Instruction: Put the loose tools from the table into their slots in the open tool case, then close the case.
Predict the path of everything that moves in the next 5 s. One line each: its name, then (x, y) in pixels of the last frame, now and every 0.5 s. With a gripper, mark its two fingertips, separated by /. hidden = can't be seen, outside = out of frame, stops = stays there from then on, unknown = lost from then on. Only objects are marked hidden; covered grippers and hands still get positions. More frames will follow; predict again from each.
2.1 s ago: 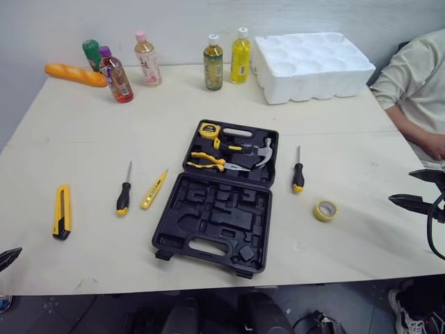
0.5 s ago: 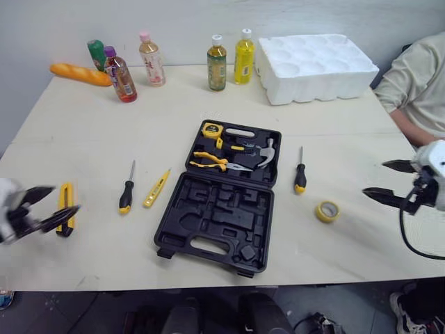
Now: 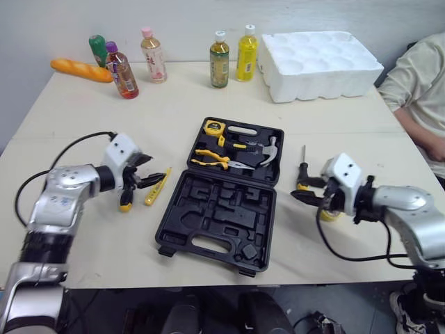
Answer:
black tool case: (224, 193) (224, 193) (231, 196) (235, 199) (236, 201) (237, 203) (237, 203) (235, 203) (238, 203) (241, 203) (244, 203)
black and yellow screwdriver: (129, 189) (128, 189) (128, 189) (127, 190) (128, 190) (129, 190) (129, 191) (127, 192) (129, 190) (133, 189) (162, 177)
yellow utility knife: (66, 206) (65, 205) (65, 205) (64, 207) (65, 207) (67, 208) (66, 209) (64, 209) (66, 207) (72, 204) (76, 201)
left gripper: (153, 157)/(167, 175) (186, 161)/(186, 165) (188, 175)/(187, 180) (188, 185)/(186, 190) (124, 196)/(130, 204) (32, 220)/(39, 229) (37, 222)/(50, 230) (99, 204)/(127, 215) (120, 200)/(141, 202) (124, 198)/(143, 198) (149, 181)/(159, 189)
right gripper: (298, 180)/(290, 193) (282, 187)/(280, 191) (277, 183)/(277, 187) (277, 180)/(277, 184) (341, 184)/(335, 193) (420, 191)/(400, 202) (394, 182)/(373, 200) (311, 159)/(297, 191) (251, 170)/(248, 211) (245, 164)/(243, 205) (264, 170)/(259, 208)

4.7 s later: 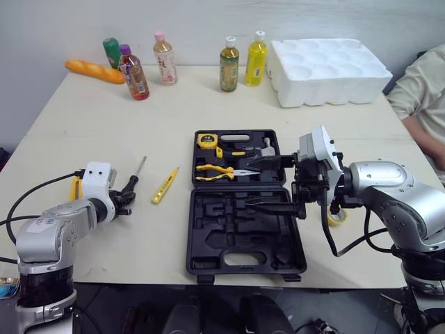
black and yellow screwdriver: (130, 186) (183, 171) (216, 186) (221, 191) (225, 191) (229, 192) (227, 194) (224, 196) stops
left gripper: (122, 193)/(135, 195) (168, 172)/(174, 184) (201, 182)/(203, 192) (209, 185)/(210, 195) (211, 186)/(212, 196) (217, 187)/(218, 196) (216, 190)/(218, 199) (226, 170)/(229, 197) (229, 181)/(231, 195) (230, 191)/(230, 195) (231, 193)/(231, 197)
right gripper: (245, 164)/(244, 205) (277, 174)/(268, 210) (299, 190)/(283, 221) (306, 194)/(287, 223) (307, 195)/(288, 223) (306, 193)/(286, 223) (304, 195)/(284, 223) (304, 195)/(284, 223) (301, 192)/(282, 221) stops

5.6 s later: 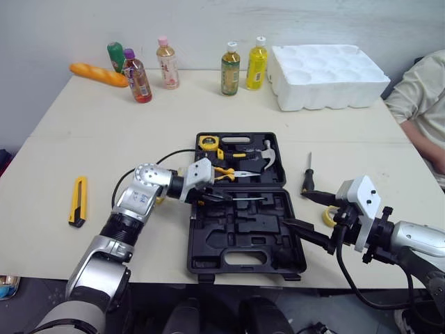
black and yellow screwdriver: (309, 179) (310, 181) (309, 180) (309, 179) (311, 179) (311, 179) (310, 178) (309, 176) (307, 173) (284, 152) (272, 165)
yellow voltage tester pen: (168, 186) (170, 187) (169, 188) (166, 186) (165, 187) (166, 186) (164, 186) (162, 186) stops
yellow utility knife: (79, 201) (82, 201) (80, 202) (78, 201) (76, 202) (78, 201) (75, 202) (72, 203) stops
left gripper: (232, 196)/(232, 200) (233, 198)/(233, 201) (231, 197)/(231, 202) (183, 181)/(190, 201) (33, 232)/(62, 239) (26, 229)/(57, 237) (138, 184)/(153, 208) (213, 155)/(218, 190) (232, 149)/(234, 187) (201, 176)/(203, 212) (197, 184)/(197, 220)
right gripper: (300, 193)/(281, 221) (300, 195)/(281, 223) (301, 196)/(283, 224) (334, 194)/(316, 221) (421, 195)/(396, 212) (413, 189)/(389, 208) (354, 180)/(330, 189) (318, 177)/(297, 180) (316, 181)/(301, 183) (296, 159)/(287, 170) (284, 168)/(278, 180)

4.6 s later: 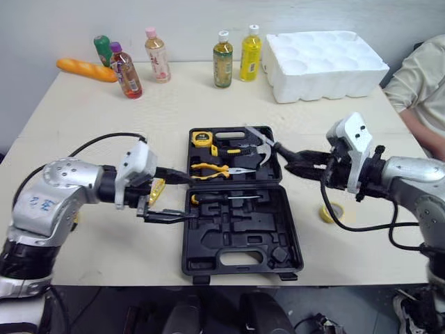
black and yellow screwdriver: (280, 148) (270, 169) (261, 190) (253, 207) stops
left gripper: (195, 181)/(197, 216) (197, 185)/(197, 221) (198, 189)/(197, 226) (200, 193)/(197, 230) (203, 192)/(200, 229) (207, 191)/(203, 227) (209, 190)/(204, 226) (209, 190)/(204, 226) (207, 190)/(204, 226) (150, 204)/(158, 231) (74, 220)/(97, 234)
right gripper: (292, 154)/(284, 167) (282, 171)/(277, 183) (273, 187)/(269, 198) (263, 201)/(261, 210) (256, 201)/(254, 209) (248, 202)/(248, 207) (244, 202)/(244, 206) (244, 203)/(244, 207) (245, 204)/(245, 209) (299, 201)/(292, 214) (367, 189)/(350, 214)

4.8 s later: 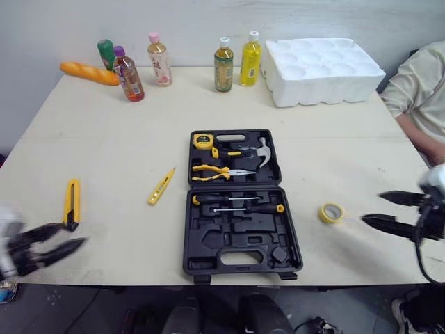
yellow voltage tester pen: (161, 187) (160, 187) (160, 187) (161, 187) (166, 185) (176, 185) (193, 189) (212, 203) (225, 218) stops
yellow utility knife: (72, 205) (71, 205) (71, 205) (72, 204) (77, 200) (82, 199) (80, 199) (77, 200) stops
left gripper: (65, 225)/(88, 239) (87, 213)/(110, 228) (110, 202)/(133, 217) (131, 193)/(155, 206) (153, 192)/(174, 197) (169, 188)/(180, 193) (182, 190)/(187, 199) (198, 200)/(200, 212) (213, 212)/(214, 223) (216, 211)/(216, 223) (225, 213)/(223, 226)
right gripper: (378, 196)/(360, 218) (350, 178)/(336, 207) (323, 161)/(311, 196) (293, 151)/(285, 192) (256, 168)/(252, 211) (247, 171)/(244, 213) (252, 176)/(249, 216) (264, 188)/(260, 228) (277, 201)/(270, 241) (280, 203)/(272, 241) (281, 203)/(273, 241)

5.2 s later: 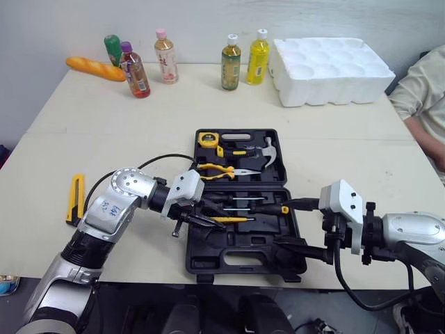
yellow utility knife: (75, 200) (75, 200) (75, 200) (75, 200) (76, 200) (78, 200) (75, 202) (76, 200) (77, 200) (85, 197) (181, 201)
left gripper: (228, 214)/(226, 227) (222, 218)/(222, 221) (225, 216)/(224, 219) (223, 216)/(222, 219) (135, 237)/(149, 238) (46, 258)/(75, 258) (48, 237)/(80, 237) (63, 214)/(83, 212) (70, 211)/(92, 207) (76, 207)/(94, 207) (170, 199)/(173, 214)
right gripper: (281, 203)/(273, 241) (281, 202)/(274, 239) (281, 202)/(273, 239) (281, 205)/(274, 241) (345, 207)/(331, 234) (410, 209)/(388, 226) (400, 185)/(381, 205) (275, 177)/(280, 218) (238, 177)/(245, 221) (241, 170)/(245, 214) (280, 196)/(278, 236)

